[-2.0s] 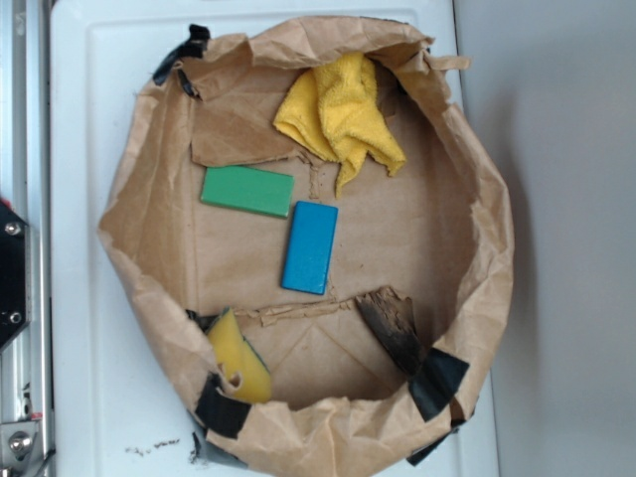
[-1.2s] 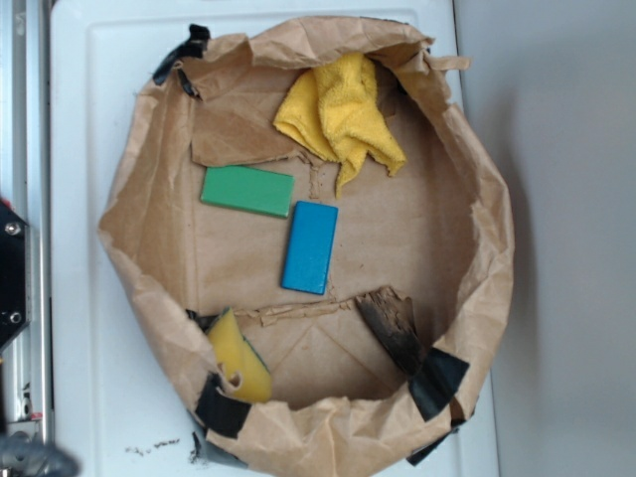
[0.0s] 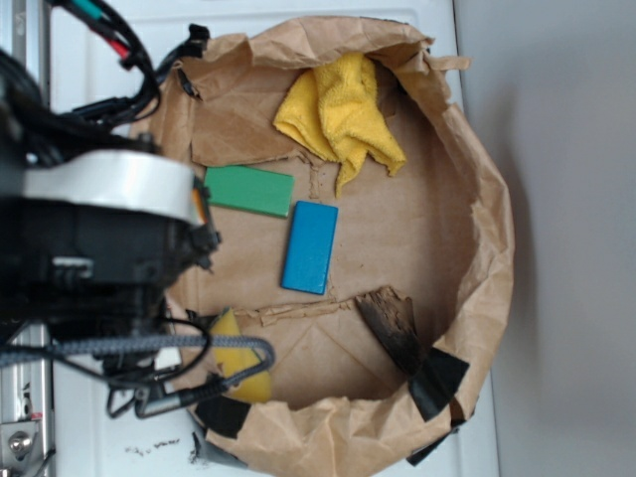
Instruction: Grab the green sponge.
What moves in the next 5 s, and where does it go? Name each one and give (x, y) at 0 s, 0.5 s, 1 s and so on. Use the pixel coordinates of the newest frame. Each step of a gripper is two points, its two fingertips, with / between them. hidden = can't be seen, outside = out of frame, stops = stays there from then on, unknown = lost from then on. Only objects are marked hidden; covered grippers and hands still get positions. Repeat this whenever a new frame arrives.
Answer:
yellow and green sponge: (238, 360) (238, 360) (238, 360) (238, 360) (238, 360) (245, 365) (251, 370) stops
black robot gripper: (179, 343)/(159, 159) (248, 347)/(232, 158) (422, 366)/(422, 154) (314, 338)/(340, 150) (244, 343)/(288, 164) (227, 361)/(261, 189) (235, 371)/(255, 199) (227, 368)/(248, 200) (247, 373)/(270, 206) (300, 381)/(322, 212) (345, 383)/(370, 219)

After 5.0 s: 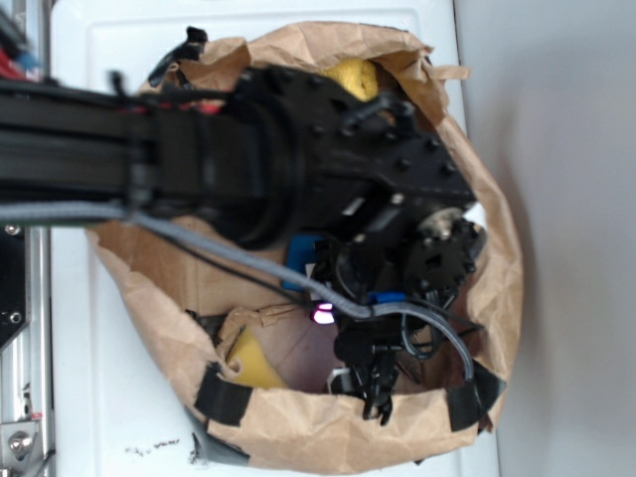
yellow and green sponge: (251, 371) (253, 372) (258, 379) (267, 381) (274, 381) (272, 379) (272, 379) (272, 379) (272, 379) (274, 379) (279, 379)
black robot gripper: (345, 383)/(370, 219) (284, 388)/(325, 231) (231, 397)/(270, 243) (237, 394)/(269, 250) (243, 386)/(278, 258) (253, 311)/(265, 185) (238, 303)/(248, 169) (276, 378)/(269, 239) (276, 402)/(288, 273) (257, 400)/(303, 283) (245, 400)/(288, 296)

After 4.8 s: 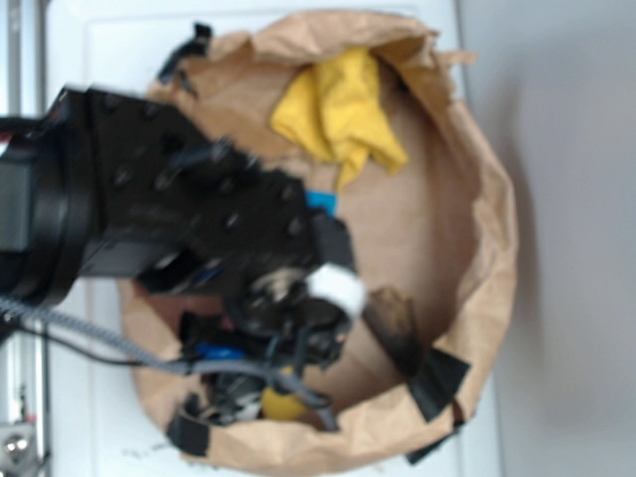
yellow and green sponge: (276, 380) (283, 377) (291, 375) (302, 374) (305, 374) (303, 376) (302, 378) (302, 378) (298, 379) hidden hidden
black robot gripper: (243, 402)/(288, 293) (247, 396)/(288, 298) (252, 389)/(288, 294) (238, 374)/(288, 278) (291, 328)/(343, 219) (312, 354)/(380, 256) (299, 366)/(388, 288) (267, 360)/(369, 306) (254, 375)/(354, 331) (252, 386)/(344, 350) (258, 389)/(334, 359)

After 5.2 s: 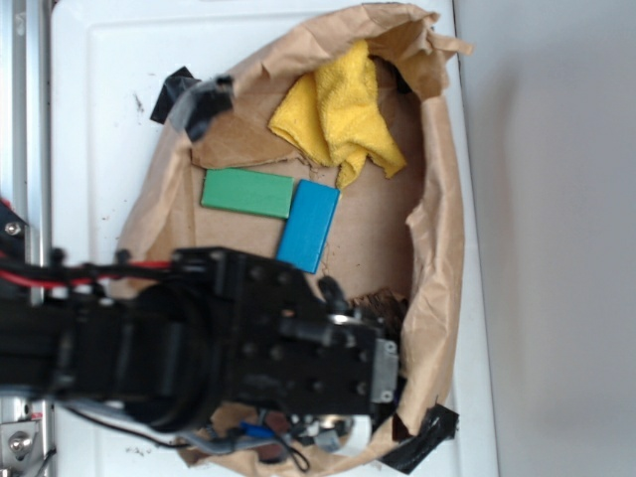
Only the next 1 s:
black robot gripper: (260, 390)/(330, 363) (270, 388)/(319, 365) (278, 346)/(323, 324)

